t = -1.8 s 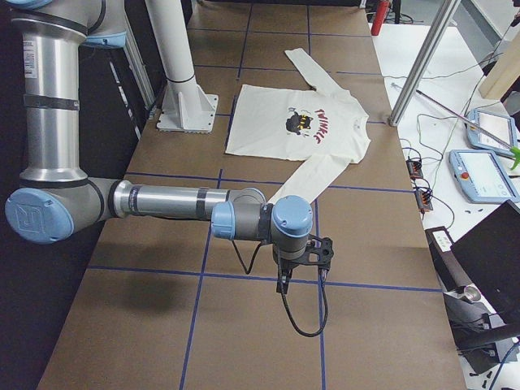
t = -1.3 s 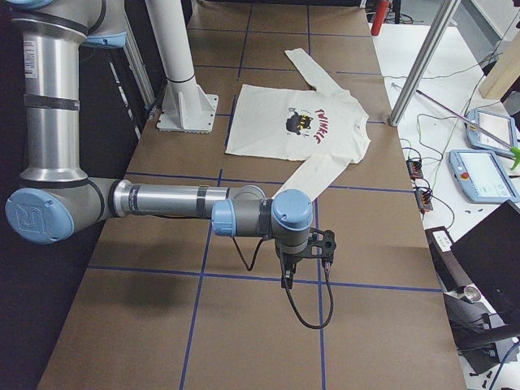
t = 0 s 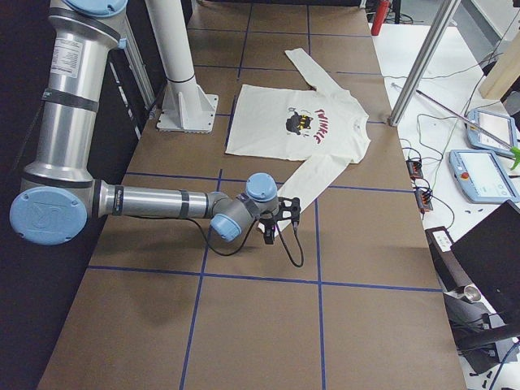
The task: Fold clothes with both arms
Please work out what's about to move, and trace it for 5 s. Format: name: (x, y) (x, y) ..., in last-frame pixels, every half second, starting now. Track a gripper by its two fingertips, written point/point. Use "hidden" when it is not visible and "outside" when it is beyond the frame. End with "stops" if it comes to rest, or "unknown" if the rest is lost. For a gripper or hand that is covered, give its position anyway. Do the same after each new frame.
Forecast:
cream long-sleeve shirt: (302, 132) (302, 132) (302, 132) (302, 132) (302, 132) (303, 131) (303, 128) (303, 125) (302, 123) stops
robot's right gripper: (274, 216)/(272, 239) (269, 215)/(267, 236) (266, 217)/(264, 237) (265, 222)/(264, 235) (264, 227)/(263, 231) (265, 216)/(265, 217) (290, 173)/(290, 173) (323, 115)/(323, 116) (338, 77)/(338, 77) (322, 70)/(322, 71) (313, 75)/(313, 76)

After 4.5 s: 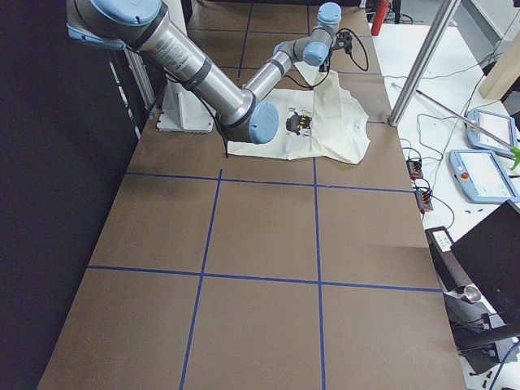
robot's left gripper: outside outside outside outside outside/(309, 2) (300, 20)/(304, 26) (292, 36)/(297, 43) (292, 43)/(296, 50) (293, 45)/(298, 52) (292, 48)/(296, 55) (292, 50)/(295, 55)
robot's right gripper: (321, 71)/(321, 71) (313, 75)/(313, 76) (311, 70)/(312, 72) (312, 62)/(314, 73) (310, 72)/(311, 85) (311, 109)/(313, 123) (312, 137)/(315, 154) (311, 150)/(313, 167) stops

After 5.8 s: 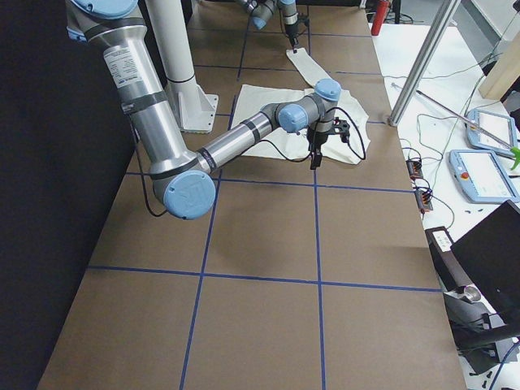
robot's left gripper: (295, 53)/(295, 53) (301, 54)/(301, 54) (318, 57)/(318, 57) (328, 55)/(328, 56) (328, 91)/(328, 91) (315, 129)/(316, 130) (309, 127)/(314, 132) (306, 110)/(310, 117) (294, 77)/(294, 84) (290, 65)/(289, 71) (290, 64)/(288, 70)
robot's right gripper: (310, 152)/(312, 169) (309, 157)/(311, 174) (304, 174)/(306, 193) (298, 186)/(300, 207) (298, 188)/(300, 208) (299, 188)/(300, 209) (301, 185)/(302, 205) (299, 169)/(298, 189) (277, 152)/(272, 170) (242, 141)/(237, 156) (232, 144)/(227, 158)

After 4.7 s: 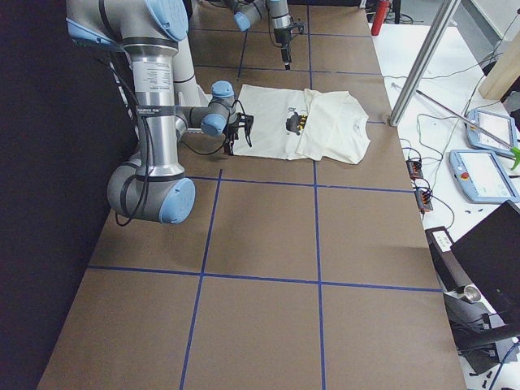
robot's left gripper: (290, 64)/(288, 70) (290, 64)/(288, 70) (290, 63)/(288, 70) (290, 63)/(288, 70) (289, 64)/(288, 70) (284, 66)/(283, 73) (258, 78)/(261, 86) (250, 78)/(253, 86) (244, 82)/(247, 89) stops
robot's right gripper: (237, 140)/(232, 155) (231, 144)/(226, 158) (230, 149)/(228, 155) (230, 151)/(230, 153) (232, 149)/(231, 152) (234, 147)/(234, 147) (237, 144)/(237, 145) stops

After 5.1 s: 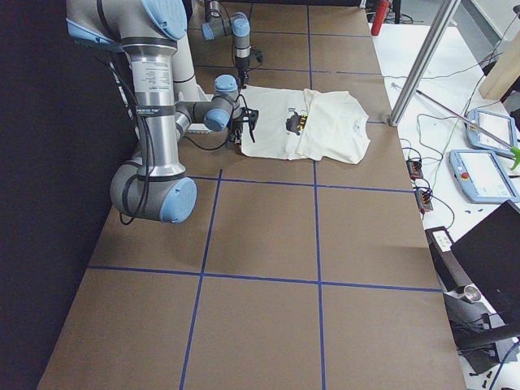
cream long-sleeve shirt: (301, 125) (301, 124) (300, 123) (297, 122) (286, 118) (275, 114) (281, 116) (288, 117) (295, 116) (299, 116) (301, 117)
robot's left gripper: (243, 86)/(244, 89) (245, 87)/(245, 88) (245, 86)/(245, 87) (238, 81)/(238, 81) (217, 73)/(217, 73) (214, 65)/(214, 65) (234, 62)/(234, 62) (259, 61)/(259, 61) (276, 58)/(276, 58) (295, 63)/(295, 63) (308, 71)/(308, 71)
robot's right gripper: (240, 144)/(240, 144) (240, 144)/(240, 144) (240, 144)/(240, 144) (234, 140)/(234, 140) (213, 134)/(213, 135) (207, 129)/(206, 130) (232, 131)/(232, 131) (268, 130)/(268, 131) (298, 129)/(298, 130) (321, 130)/(321, 131) (331, 136)/(330, 136)

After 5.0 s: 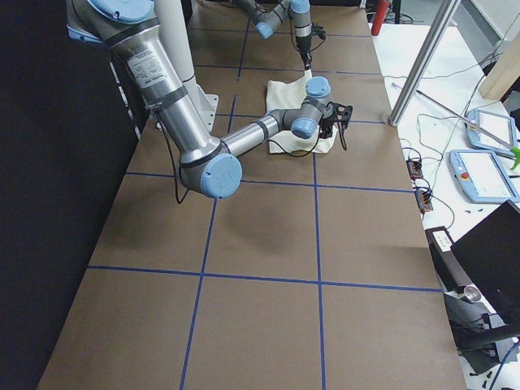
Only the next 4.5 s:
robot's left gripper: (307, 70)/(307, 71) (315, 76)/(315, 76) (317, 78)/(317, 78) (317, 79)/(317, 79) (317, 77)/(319, 80) (315, 67)/(321, 75) (313, 63)/(319, 70) stops
robot's right gripper: (330, 135)/(330, 136) (333, 139)/(333, 139) (335, 141)/(334, 141) (335, 142)/(335, 142) (334, 140)/(333, 143) (327, 132)/(322, 147) (294, 136)/(289, 153) (279, 141)/(275, 157) (277, 145)/(275, 155) (275, 148)/(275, 148)

